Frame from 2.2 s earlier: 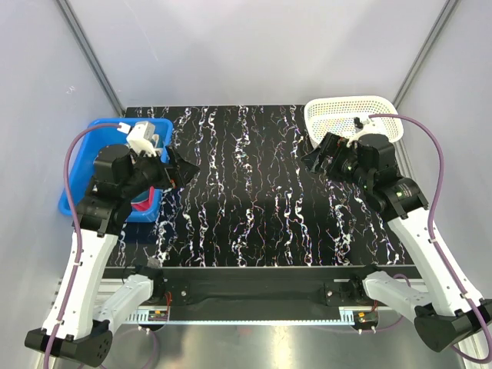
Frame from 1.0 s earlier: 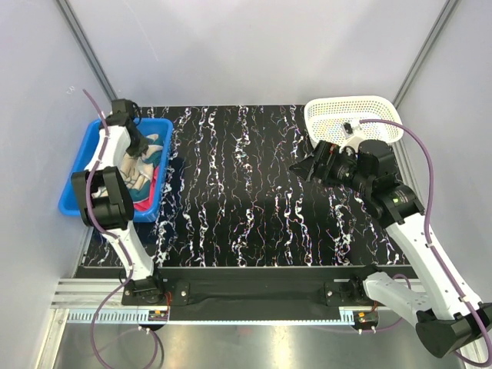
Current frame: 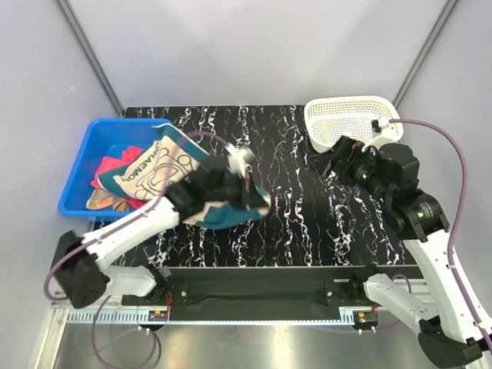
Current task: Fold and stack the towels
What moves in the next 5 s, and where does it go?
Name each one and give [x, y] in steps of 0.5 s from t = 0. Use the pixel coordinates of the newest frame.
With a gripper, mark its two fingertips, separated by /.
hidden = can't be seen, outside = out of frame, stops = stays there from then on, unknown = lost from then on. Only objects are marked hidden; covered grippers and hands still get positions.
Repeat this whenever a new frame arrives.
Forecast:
teal and beige Doraemon towel: [178, 181] [206, 192] [237, 221] [243, 227] [243, 227] [243, 227] [243, 227] [241, 225] [241, 224] [246, 222] [261, 219]
robot's left gripper: [268, 203]/[268, 203] [308, 233]/[308, 233] [283, 221]/[295, 222] [193, 193]/[213, 189] [184, 193]/[206, 189] [206, 202]/[226, 204] [205, 212]/[219, 215] [201, 212]/[213, 215] [199, 203]/[213, 205] [200, 203]/[217, 205] [220, 198]/[235, 203]
robot's right gripper: [312, 158]/[335, 163] [306, 163]/[330, 169] [289, 142]/[306, 145] [241, 178]/[250, 177] [254, 203]/[255, 203] [298, 218]/[298, 218] [284, 195]/[288, 195] [276, 199]/[280, 199] [263, 202]/[270, 202] [275, 208]/[275, 208] [301, 214]/[301, 214]

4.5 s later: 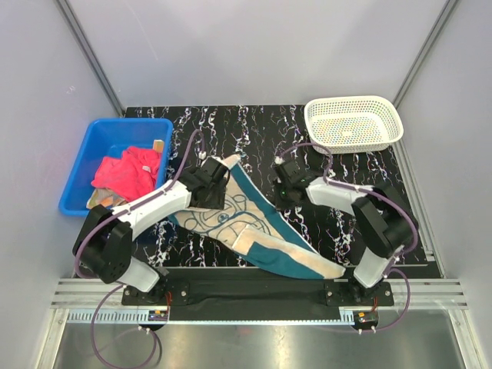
teal and beige Doraemon towel: [246, 222] [262, 219] [269, 218] [269, 218] [267, 216] [264, 212] [261, 209] [260, 208] [260, 208] [260, 206] [263, 166]
robot's left gripper: [201, 204]/[218, 205] [222, 196]/[237, 202] [235, 184]/[248, 192] [239, 187]/[247, 192] [237, 187]/[237, 187] [225, 165]/[225, 165] [217, 161]/[217, 161] [214, 160]/[214, 160] [213, 160]/[213, 160] [214, 159]/[214, 159] [202, 110]/[202, 110]
robot's right gripper: [278, 209]/[278, 209] [301, 214]/[301, 214] [300, 214]/[300, 214] [300, 214]/[300, 214] [301, 213]/[301, 213] [285, 164]/[295, 167] [277, 142]/[287, 143] [278, 145]/[286, 144] [276, 145]/[282, 144] [276, 144]/[276, 144] [303, 85]/[303, 85]

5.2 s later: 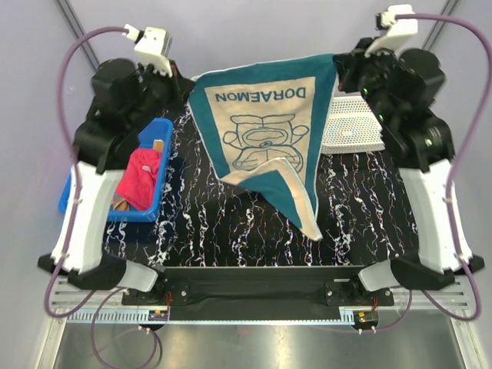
teal and beige Doraemon towel: [265, 132] [265, 170] [281, 193] [265, 168] [263, 161] [264, 166] [268, 179] [270, 186] [272, 193] [274, 199] [273, 199]
robot's left gripper: [193, 82]/[193, 82] [204, 148]/[204, 148] [184, 145]/[184, 145] [198, 80]/[198, 80] [206, 83]/[206, 83] [210, 104]/[210, 104] [224, 146]/[224, 146] [235, 192]/[235, 192] [239, 217]/[239, 217] [238, 231]/[246, 234] [232, 216]/[242, 216]
robot's right gripper: [336, 56]/[336, 56] [359, 140]/[359, 140] [403, 131]/[403, 131] [308, 59]/[308, 59] [287, 75]/[287, 75] [291, 73]/[291, 73] [311, 112]/[311, 112] [319, 161]/[319, 161] [325, 186]/[325, 186] [326, 196]/[333, 199] [319, 202]/[326, 205]

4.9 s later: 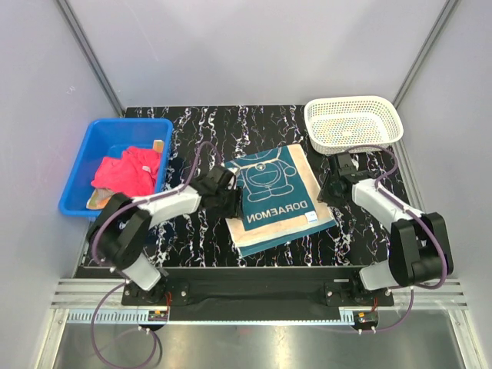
robot's left gripper: [233, 216]/[243, 217] [212, 187]/[223, 185] [218, 213]/[231, 212] [206, 217]/[220, 214] [205, 224]/[215, 221] [213, 232]/[222, 229] [219, 231]/[219, 231] [221, 222]/[221, 222] [227, 238]/[227, 238] [232, 228]/[232, 228] [229, 247]/[229, 247]
robot's right gripper: [320, 201]/[328, 204] [307, 210]/[313, 214] [321, 204]/[327, 207] [320, 218]/[325, 222] [310, 222]/[313, 224] [315, 223]/[315, 223] [316, 223]/[316, 223] [320, 211]/[320, 211] [324, 223]/[324, 223] [327, 211]/[327, 211] [330, 233]/[330, 233]

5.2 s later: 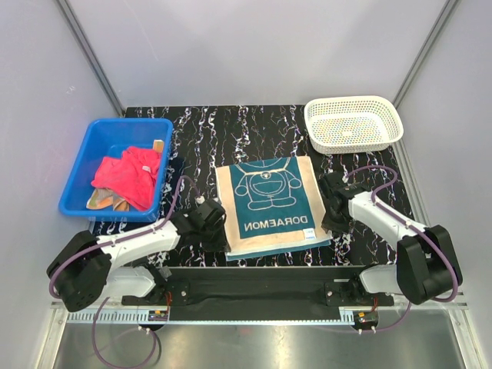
teal and beige Doraemon towel: [271, 208] [271, 208] [265, 210] [264, 210] [264, 211] [264, 211] [264, 211] [264, 210] [262, 209] [259, 205] [255, 198]
robot's left gripper: [227, 249]/[229, 249] [228, 245]/[233, 244] [207, 247]/[213, 246] [220, 236]/[229, 235] [212, 223]/[226, 221] [212, 166]/[223, 165] [206, 167]/[217, 168] [208, 168]/[218, 169] [216, 166]/[216, 166] [206, 161]/[206, 161] [203, 151]/[203, 151]
robot's right gripper: [328, 232]/[333, 234] [322, 234]/[326, 236] [314, 237]/[318, 240] [308, 233]/[313, 235] [302, 208]/[308, 210] [305, 164]/[309, 164] [305, 165]/[311, 165] [304, 165]/[307, 164] [305, 164]/[305, 164] [298, 155]/[298, 155] [300, 147]/[300, 147]

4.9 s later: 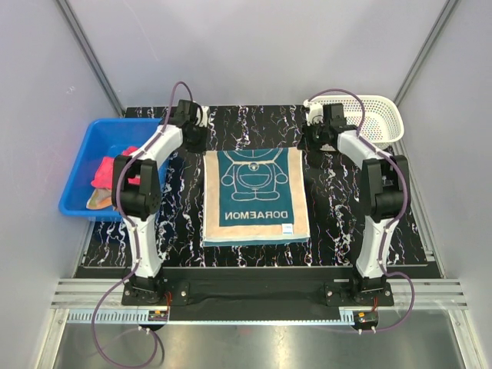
teal and beige Doraemon towel: [255, 198] [256, 201] [256, 212] [256, 215] [256, 218] [256, 218] [256, 218] [256, 218] [256, 218] [257, 220] [258, 223]
robot's left gripper: [204, 153]/[204, 153] [200, 161]/[200, 161] [199, 194]/[199, 194] [199, 223]/[199, 223] [190, 227]/[204, 223] [195, 234]/[208, 228] [200, 232]/[207, 229] [202, 231]/[205, 229] [203, 226]/[203, 226] [205, 242]/[205, 242] [197, 226]/[204, 222]
robot's right gripper: [299, 147]/[299, 147] [305, 158]/[305, 158] [312, 184]/[312, 184] [308, 220]/[308, 220] [311, 222]/[317, 224] [308, 230]/[314, 234] [306, 230]/[312, 235] [307, 230]/[308, 231] [308, 230]/[308, 230] [314, 239]/[314, 239] [309, 233]/[314, 236]

